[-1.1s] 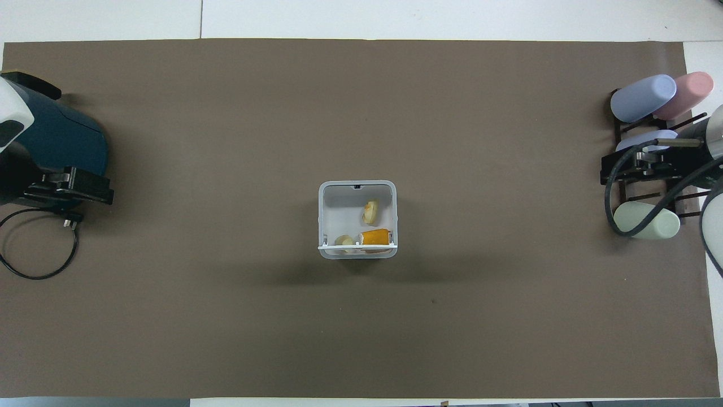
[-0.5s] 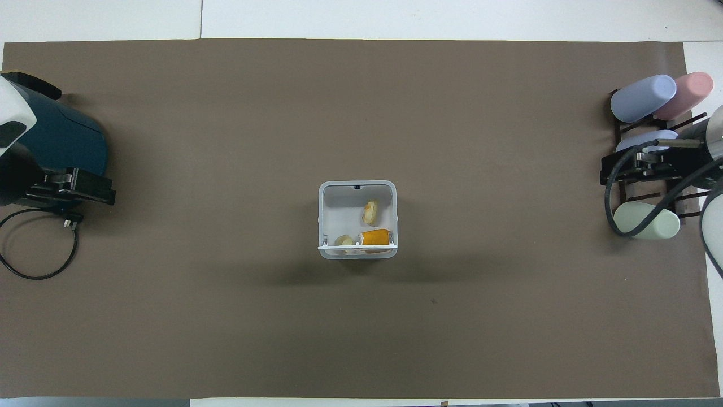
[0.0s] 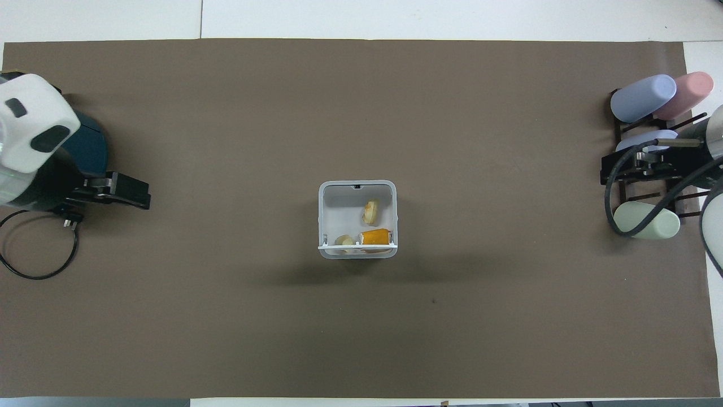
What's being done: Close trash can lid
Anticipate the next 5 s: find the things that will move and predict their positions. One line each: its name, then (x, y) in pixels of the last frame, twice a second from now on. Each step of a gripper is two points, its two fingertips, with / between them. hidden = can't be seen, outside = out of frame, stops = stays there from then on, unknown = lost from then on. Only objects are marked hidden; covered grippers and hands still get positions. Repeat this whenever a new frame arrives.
white trash can lid: (357, 249) (357, 249) (357, 249) (357, 236) (358, 221) stops
robot's left gripper: (212, 217)/(154, 217) (317, 289)/(308, 288) (358, 272)/(357, 272) (348, 232)/(348, 232) (345, 202)/(345, 202) (343, 192)/(343, 192) (346, 195)/(346, 195) (347, 195)/(347, 195) (347, 195)/(347, 195) (331, 185)/(330, 185) (257, 172)/(246, 174)

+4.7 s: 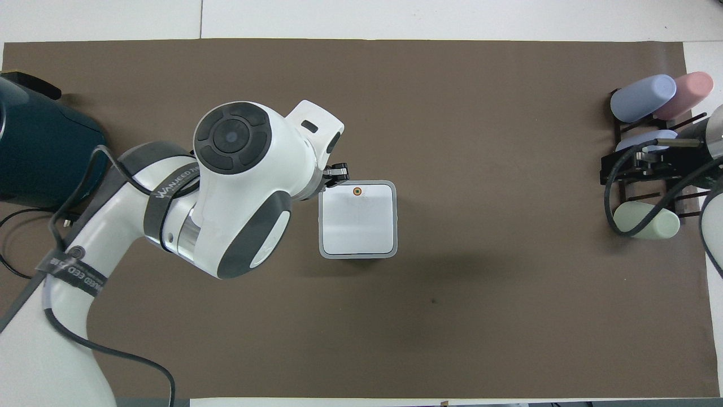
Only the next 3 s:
robot's left gripper: (313, 182)/(313, 182) (214, 167)/(184, 172) (118, 190)/(59, 192) (74, 213)/(11, 214) (76, 209)/(14, 209) stops

